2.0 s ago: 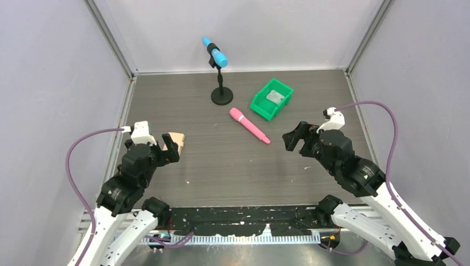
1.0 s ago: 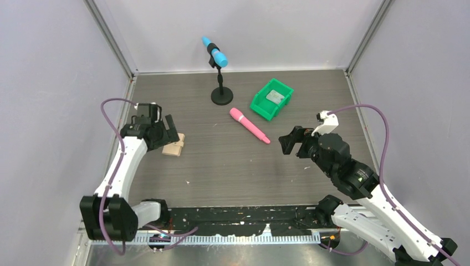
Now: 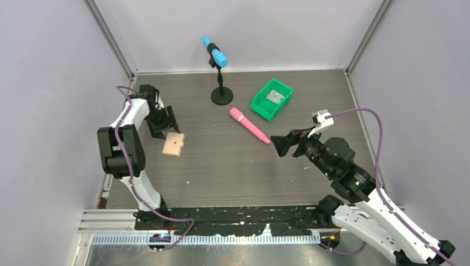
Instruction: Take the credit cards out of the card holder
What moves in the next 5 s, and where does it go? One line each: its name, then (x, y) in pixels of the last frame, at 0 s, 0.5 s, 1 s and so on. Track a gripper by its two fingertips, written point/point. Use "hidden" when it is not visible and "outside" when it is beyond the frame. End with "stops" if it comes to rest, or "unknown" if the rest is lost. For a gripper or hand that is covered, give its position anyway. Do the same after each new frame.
tan card holder: (173, 144) (173, 144) (173, 144) (173, 144) (173, 144) (173, 144) (173, 144) (178, 146) (195, 155) (209, 167) (216, 171)
robot's left gripper: (166, 138)/(179, 132) (169, 146)/(180, 140) (179, 147)/(186, 143) (174, 141)/(180, 137) (173, 142)/(180, 137) (161, 138)/(168, 131) (162, 142)/(168, 136) (168, 143)/(172, 137) (186, 153)/(191, 148) (201, 163)/(207, 159) (203, 175)/(212, 171)
robot's right gripper: (271, 137)/(290, 131) (271, 138)/(289, 133) (273, 139)/(291, 134) (275, 139)/(293, 134) (277, 139)/(295, 134) (282, 139)/(301, 133) (287, 138)/(306, 132) (291, 137)/(310, 132) (291, 139)/(310, 134) (285, 146)/(303, 144) (278, 158)/(288, 159)

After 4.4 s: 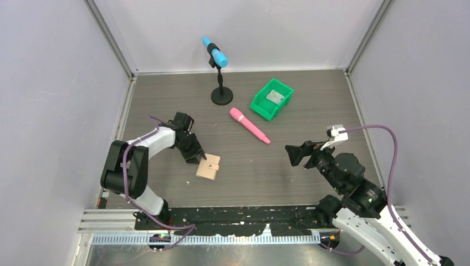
tan card holder: (209, 167) (215, 170) (221, 174) (229, 175) (229, 174) stops
robot's left gripper: (199, 162)/(205, 158) (204, 175)/(212, 170) (200, 182)/(209, 179) (224, 185)/(232, 184) (210, 174)/(219, 171) (213, 175)/(220, 172) (215, 174)/(222, 171) stops
robot's right gripper: (286, 146)/(304, 143) (278, 156)/(290, 157) (259, 173)/(269, 173) (248, 165)/(257, 164) (235, 167)/(243, 165) (228, 170)/(236, 167) (229, 172)/(236, 169) (232, 170)/(232, 170) stops

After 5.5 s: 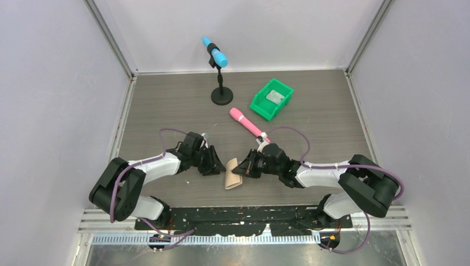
robot's left gripper: (219, 172)/(225, 170) (213, 174)/(219, 171) (206, 173)/(212, 170) (205, 174)/(211, 171) (205, 174)/(211, 172) (205, 175)/(212, 173) (218, 174)/(222, 172) (226, 175)/(229, 174) (227, 175)/(230, 174) (217, 172)/(227, 169) (218, 172)/(229, 168)
robot's right gripper: (233, 171)/(233, 171) (236, 165)/(240, 165) (236, 174)/(241, 173) (235, 175)/(241, 173) (234, 176)/(240, 174) (237, 175)/(238, 174) (232, 176)/(234, 175) (237, 175)/(238, 174) (239, 169)/(240, 169) (240, 165)/(240, 165) (239, 165)/(239, 165)

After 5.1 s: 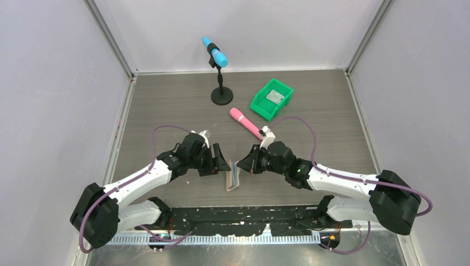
robot's left gripper: (218, 172)/(230, 168) (218, 172)/(227, 170) (214, 174)/(219, 173) (211, 176)/(218, 175) (206, 174)/(218, 173) (221, 166)/(229, 165) (224, 176)/(229, 175) (214, 184)/(219, 183) (221, 180)/(225, 179) (214, 178)/(220, 177) (211, 173)/(217, 171)
robot's right gripper: (238, 164)/(238, 164) (237, 165)/(238, 165) (248, 166)/(254, 166) (241, 168)/(245, 168) (238, 175)/(244, 174) (239, 176)/(244, 175) (238, 176)/(244, 175) (234, 175)/(239, 174) (233, 176)/(239, 175) (227, 173)/(232, 173) (220, 178)/(226, 178)

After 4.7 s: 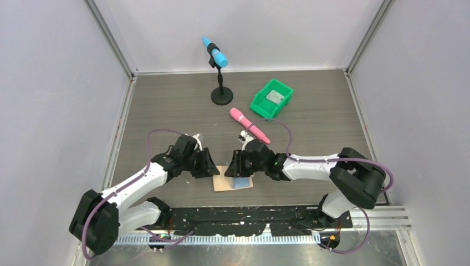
robot's right gripper: (225, 175)/(230, 174) (219, 179)/(225, 179) (217, 180)/(226, 179) (219, 181)/(228, 180) (234, 169)/(242, 168) (239, 172)/(247, 171) (240, 173)/(247, 172) (241, 172)/(248, 171) (239, 173)/(246, 172) (236, 173)/(242, 172) (229, 172)/(235, 172)

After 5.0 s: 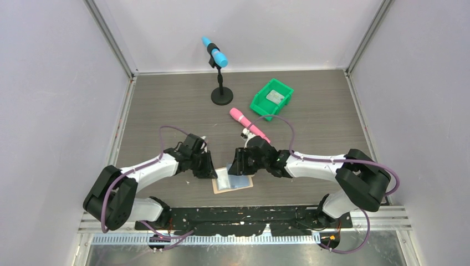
robot's right gripper: (229, 173)/(234, 172) (226, 177)/(231, 176) (228, 176)/(235, 175) (225, 175)/(234, 174) (217, 175)/(223, 174) (235, 171)/(243, 170) (241, 175)/(249, 174) (239, 174)/(245, 174) (234, 174)/(239, 173) (231, 174)/(233, 173) (230, 173)/(232, 173)

